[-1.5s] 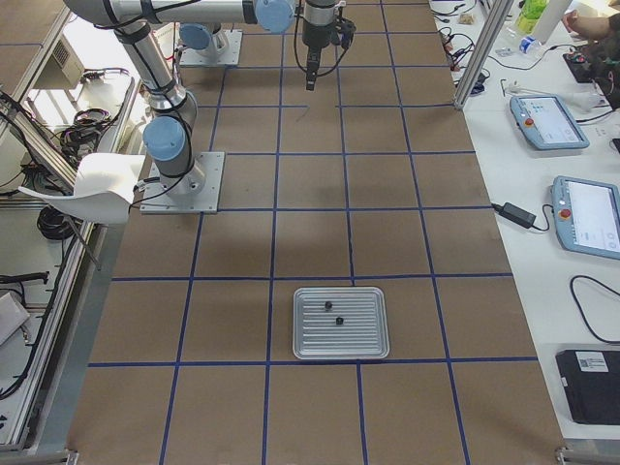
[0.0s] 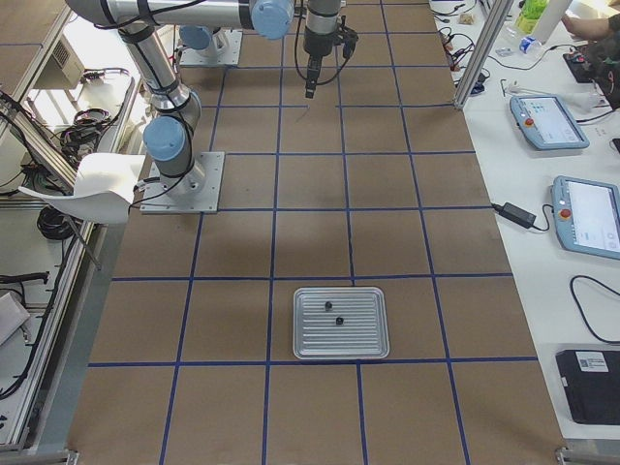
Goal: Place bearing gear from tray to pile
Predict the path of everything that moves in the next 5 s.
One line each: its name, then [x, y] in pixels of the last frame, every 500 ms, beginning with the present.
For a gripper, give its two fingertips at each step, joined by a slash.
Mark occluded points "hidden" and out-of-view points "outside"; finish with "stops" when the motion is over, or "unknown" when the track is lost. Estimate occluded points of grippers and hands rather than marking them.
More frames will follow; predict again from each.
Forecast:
robot's right gripper: [313, 78]/[309, 97] [317, 97]/[313, 118] [324, 126]/[324, 150] [327, 170]/[331, 197] [336, 222]/[347, 250] [340, 262]/[352, 289] [335, 281]/[346, 307] [333, 291]/[342, 310] [329, 297]/[335, 311] stops

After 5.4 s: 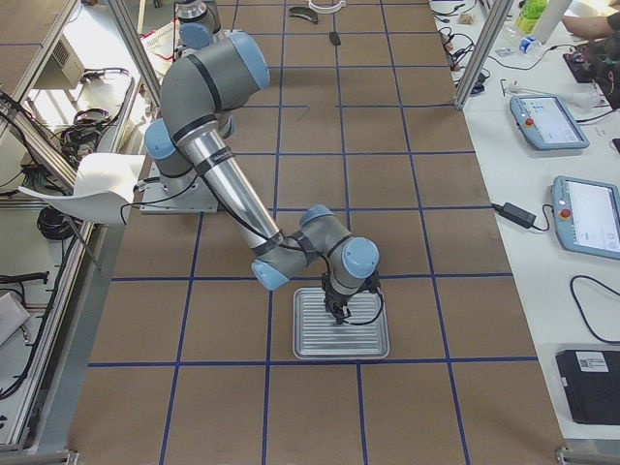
small black bearing gear: [328, 305] [333, 276] [337, 246] [337, 198] [333, 131] [327, 100] [321, 93] [315, 86] [312, 86] [313, 90] hidden
robot's left gripper: outside outside outside outside outside outside outside outside outside/[323, 10] [313, 32]/[314, 45] [305, 50]/[307, 62]
robot's right gripper: [327, 302]/[331, 311] [327, 303]/[330, 310] [331, 265]/[334, 272] [342, 183]/[344, 189] [336, 118]/[335, 124] [331, 89]/[330, 94] [323, 79]/[321, 83] [314, 79]/[312, 83] [312, 84]/[310, 89] [319, 78]/[313, 92] [325, 88]/[321, 104]

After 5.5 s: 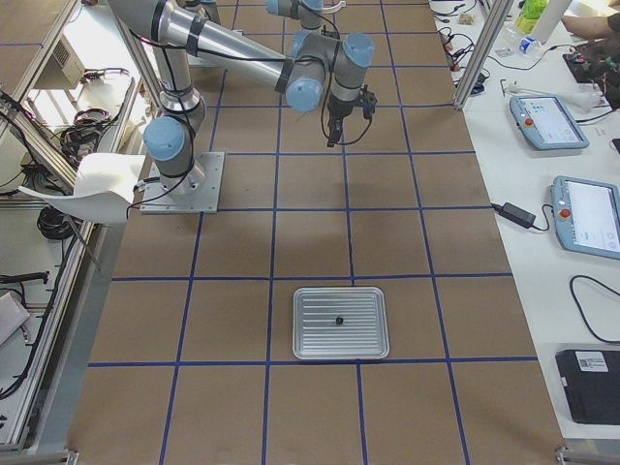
small black bearing gear: hidden hidden hidden hidden [315, 86] [317, 72] [313, 49] [310, 27] stops
small black bearing gear: [339, 321] [339, 321] [339, 321] [339, 321] [339, 321] [339, 321] [339, 321] [339, 321] [339, 320] [338, 319] [339, 297]
robot's left gripper: [309, 68]/[312, 81] [310, 78]/[313, 92] [312, 81]/[314, 94] [314, 86]/[316, 93] [317, 84]/[318, 88] [320, 66]/[321, 70] [318, 34]/[318, 38] [309, 22]/[309, 25] [309, 21]/[308, 25] [310, 14]/[310, 25] [315, 3]/[316, 13]
robot's right gripper: [330, 125]/[330, 144] [330, 177]/[333, 200] [327, 223]/[335, 247] [330, 268]/[340, 294] [337, 298]/[349, 325] [338, 303]/[349, 328] [338, 306]/[347, 327] [339, 310]/[348, 330] [338, 312]/[345, 328] [340, 318]/[343, 325] [339, 310]/[342, 317]

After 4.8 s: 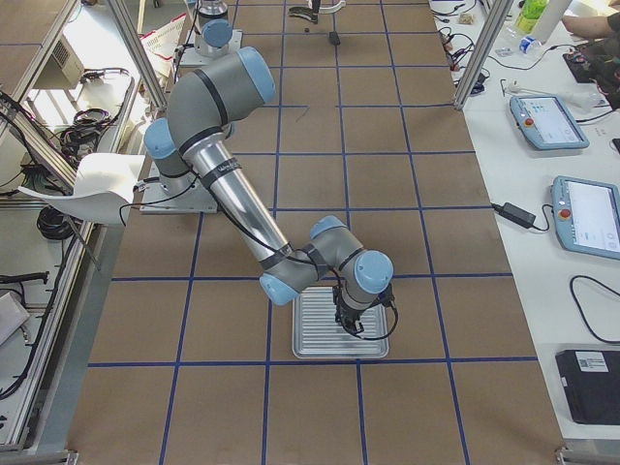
small black bearing gear: [338, 319] [342, 262] [345, 206] [349, 150] [340, 125] [332, 102] [323, 85] [315, 89] stops
robot's left gripper: [313, 9]/[314, 20] outside/[320, 5] outside outside outside outside outside outside outside outside/[323, 4] [319, 32]/[322, 45]
robot's right gripper: [339, 316]/[343, 324] [342, 281]/[345, 289] [348, 211]/[349, 219] [350, 145]/[350, 151] [339, 100]/[338, 105] [333, 82]/[331, 86] [326, 82]/[324, 86] [316, 86]/[314, 90] [318, 83]/[313, 92] [331, 77]/[324, 93] [337, 88]/[333, 107]

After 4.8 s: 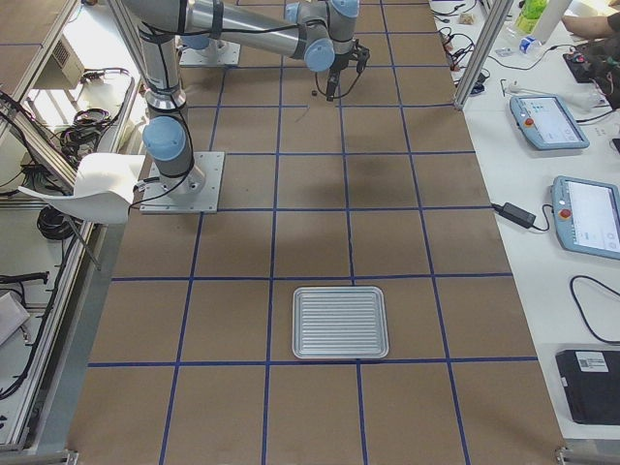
robot's left gripper: [320, 15]/[324, 29] [315, 55]/[318, 69] [310, 82]/[313, 95] [311, 86]/[314, 99] [314, 87]/[316, 101] [317, 92]/[319, 98] [321, 86]/[322, 91] [322, 61]/[323, 65] [309, 39]/[309, 44] [303, 21]/[303, 25] [308, 19]/[308, 23]
robot's right gripper: [334, 82]/[329, 100] [337, 95]/[335, 115] [335, 75]/[333, 94] [329, 70]/[328, 89] stops

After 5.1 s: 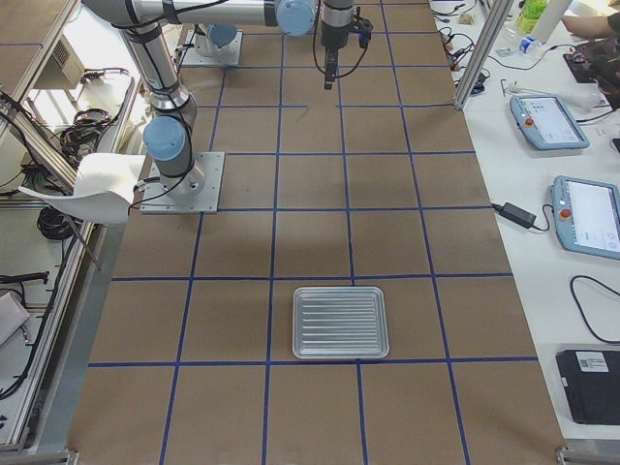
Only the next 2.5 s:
robot's left gripper: [309, 19]/[309, 23] [310, 16]/[310, 25] [317, 2]/[317, 14] outside outside outside

